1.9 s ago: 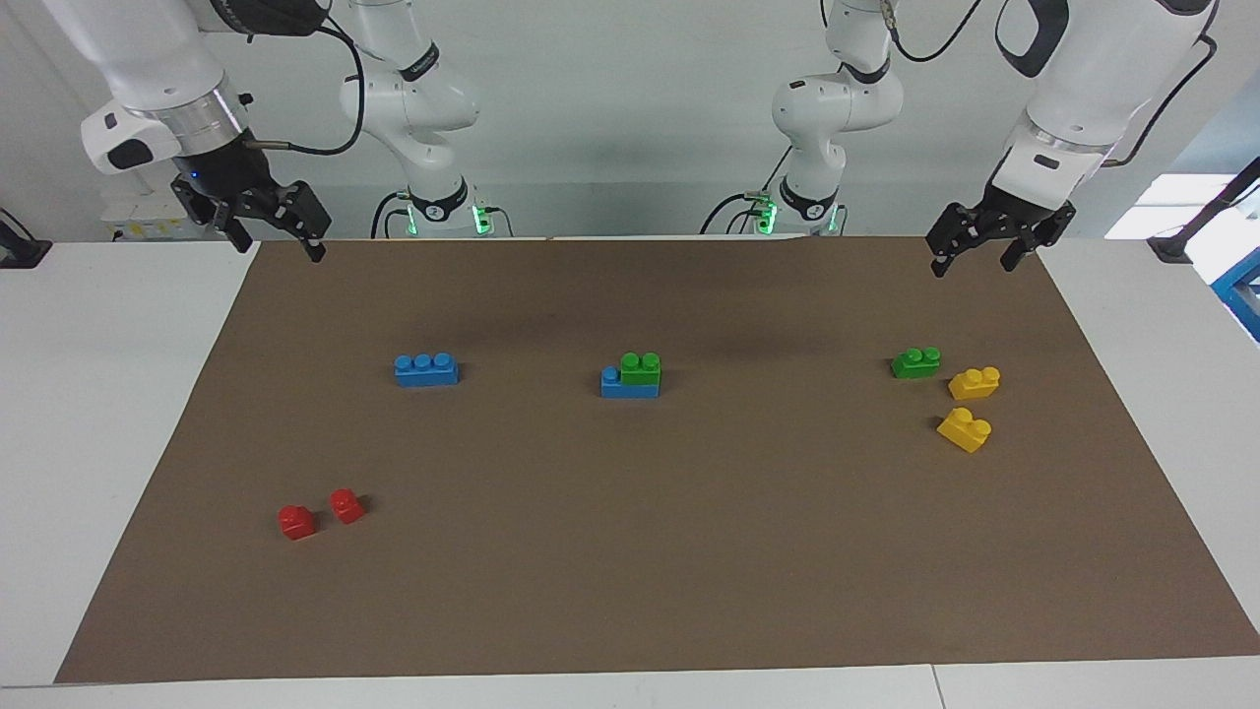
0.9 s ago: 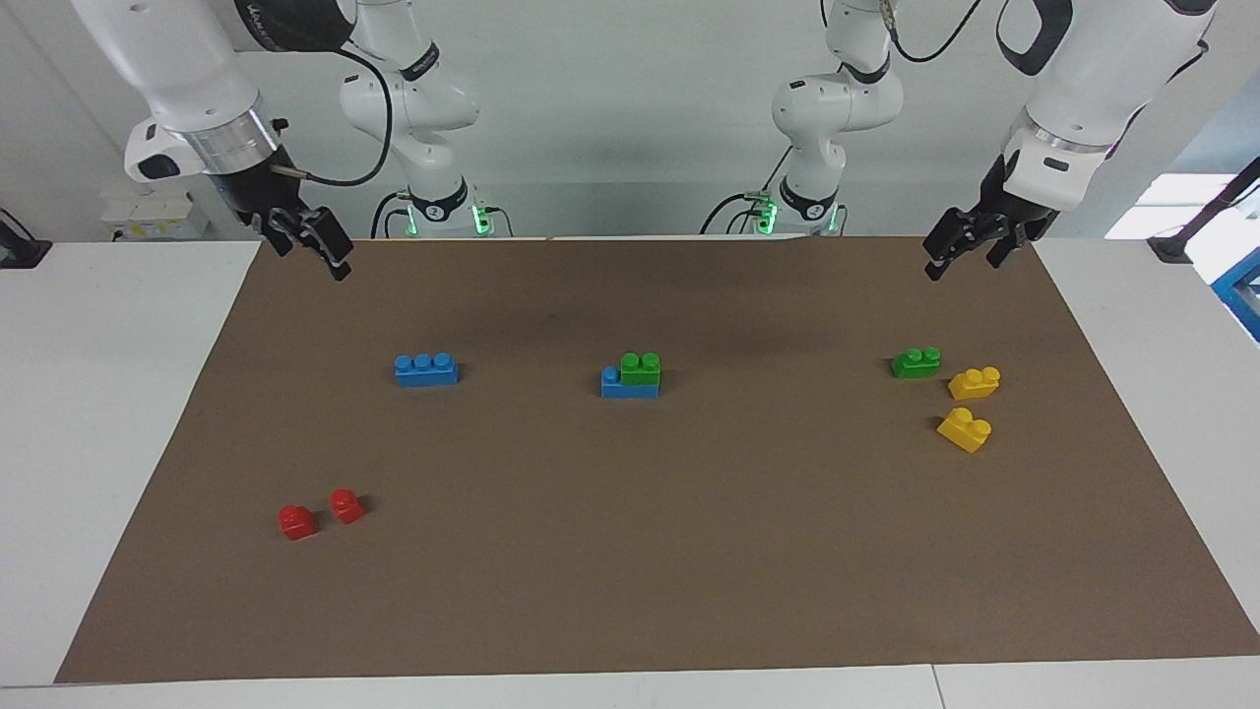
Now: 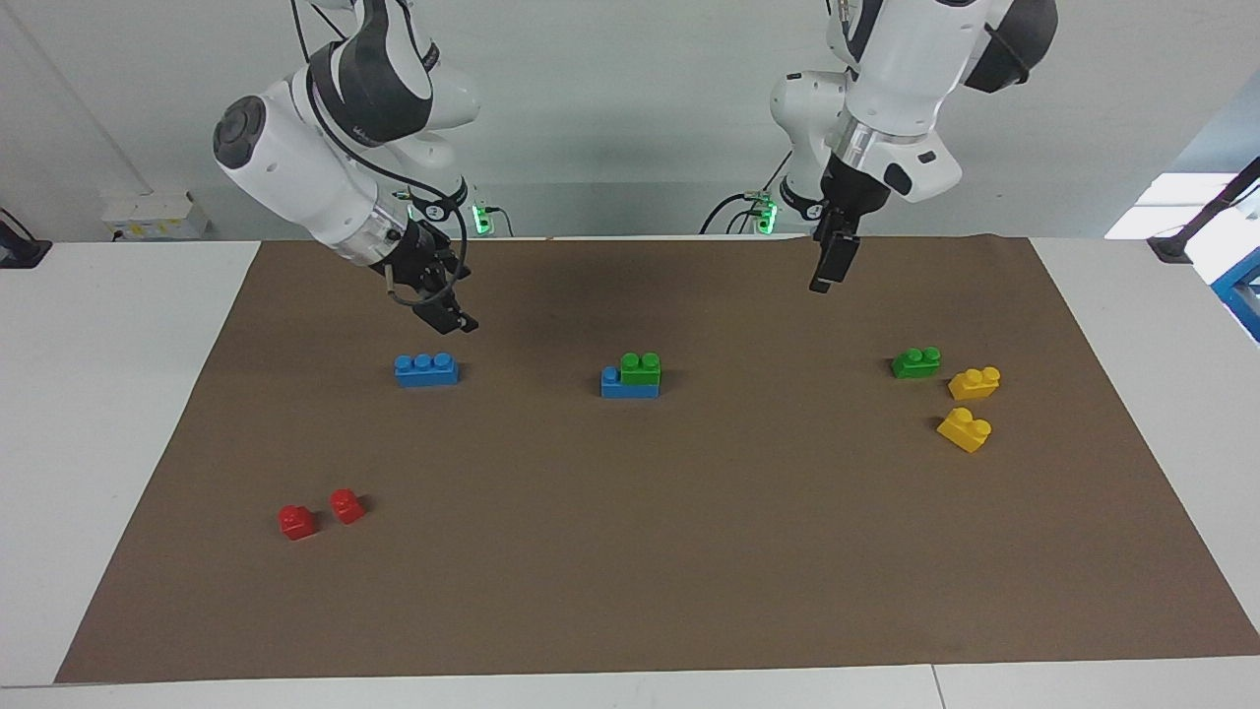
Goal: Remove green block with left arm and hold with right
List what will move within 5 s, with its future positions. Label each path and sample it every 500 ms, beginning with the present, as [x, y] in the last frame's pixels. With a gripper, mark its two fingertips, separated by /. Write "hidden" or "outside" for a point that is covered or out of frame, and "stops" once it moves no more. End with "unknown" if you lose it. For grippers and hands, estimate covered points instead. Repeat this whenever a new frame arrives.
robot's left gripper: [820, 288]/[822, 243] [729, 285]/[720, 242] [677, 308]/[666, 265] [659, 331]/[647, 289] [654, 353]/[641, 311] [656, 371]/[642, 330] [657, 386]/[642, 346] [656, 387]/[642, 346] [656, 387]/[642, 346] [655, 384]/[646, 358] [653, 381]/[648, 366]
robot's right gripper: [466, 277]/[473, 326] [521, 303]/[526, 354] [564, 322]/[569, 371] [582, 342]/[585, 390] [597, 355]/[598, 403] [613, 362]/[613, 408] [612, 363]/[614, 409] [614, 364]/[616, 407] [624, 377]/[625, 394] stops

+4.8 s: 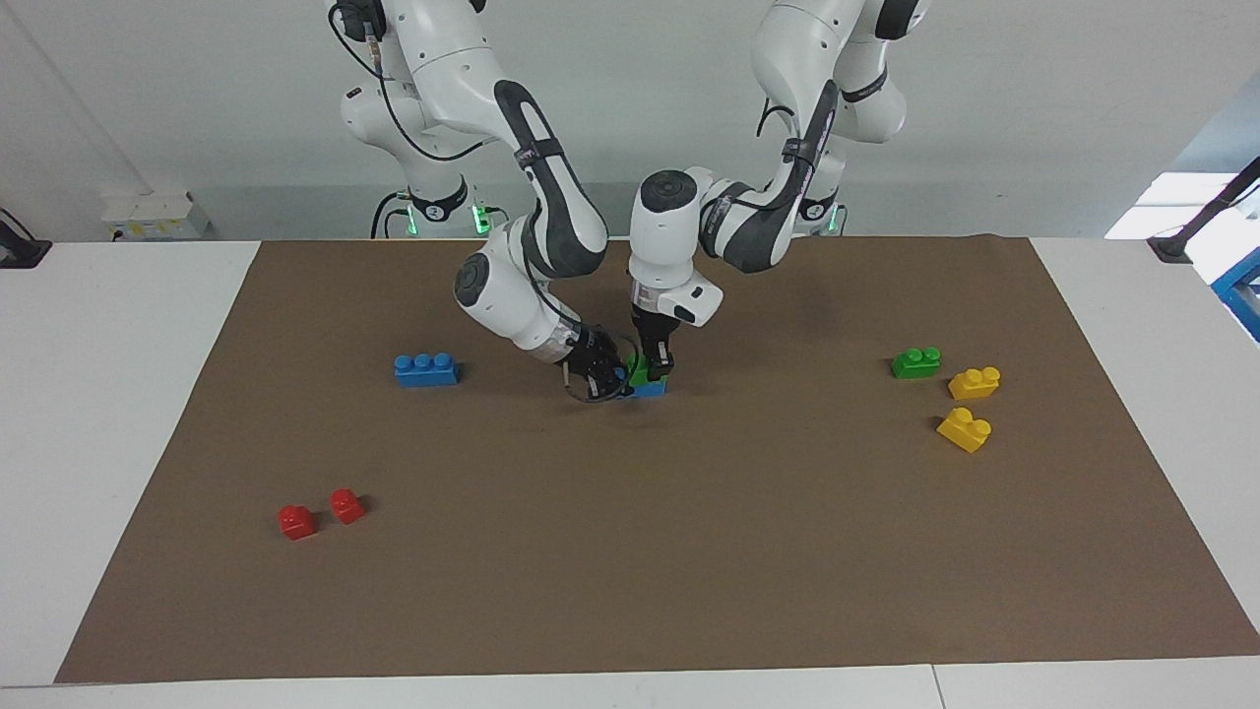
green block: [642, 366] [649, 353] [722, 327] [824, 342] [861, 371] [877, 399] [886, 414] stops
blue block: [636, 384] [636, 384] [638, 384] [605, 395] [528, 407] [462, 414] [429, 419] stops
robot's left gripper: [653, 380]/[648, 365] [657, 369]/[652, 355] [731, 339]/[726, 323] [829, 357]/[831, 340] [873, 391]/[878, 377] [885, 418]/[890, 404] [892, 429]/[899, 417] [892, 432]/[900, 419] [890, 436]/[913, 403] [922, 416]/[948, 382] [943, 366]/[990, 345]
robot's right gripper: [629, 376]/[631, 392] [628, 378]/[630, 394] [631, 378]/[633, 394] [601, 389]/[603, 406] [486, 404]/[486, 423] [432, 411]/[431, 429] [427, 413]/[425, 431] [422, 416]/[419, 433] [420, 412]/[416, 435] [408, 364]/[399, 415] [368, 309]/[371, 355]

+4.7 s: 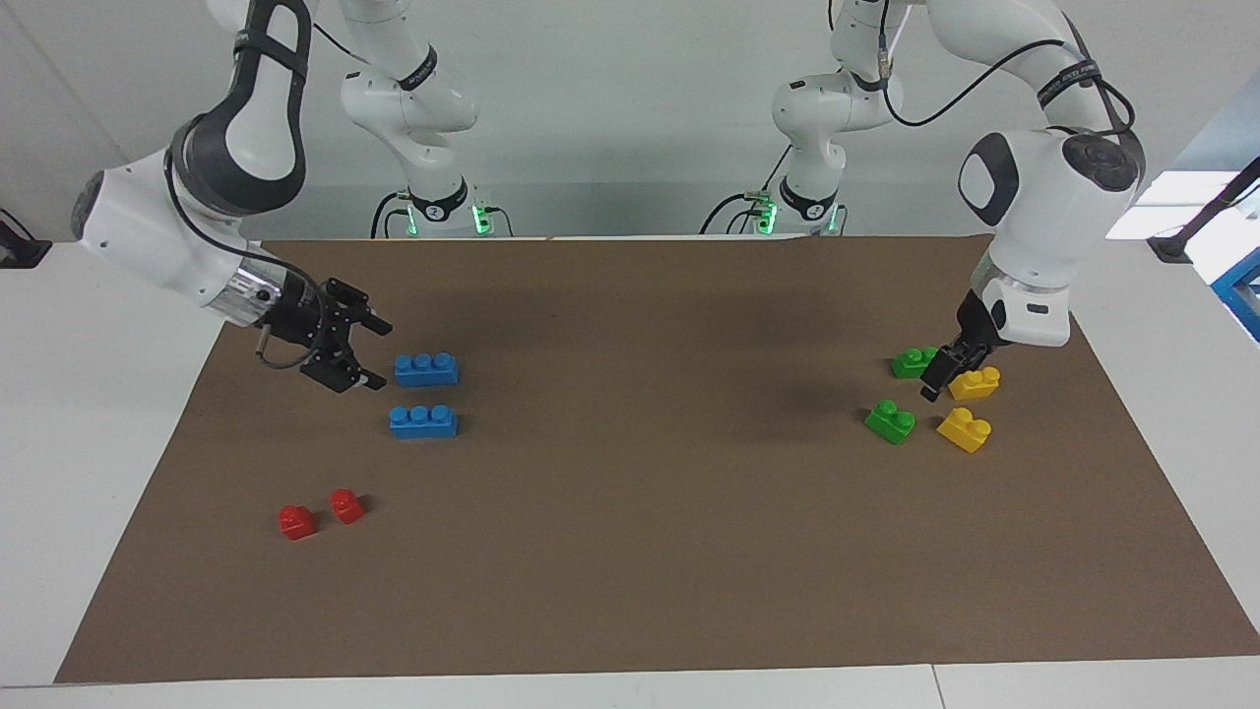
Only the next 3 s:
robot's left gripper: [933, 396]/[969, 368] [948, 333]/[999, 314] [944, 270]/[1004, 259] [956, 277]/[1015, 267] [957, 258]/[1019, 248] stops
robot's right gripper: [391, 335]/[385, 385] [347, 296]/[367, 331] [306, 275]/[365, 284] [296, 273]/[364, 272] stops

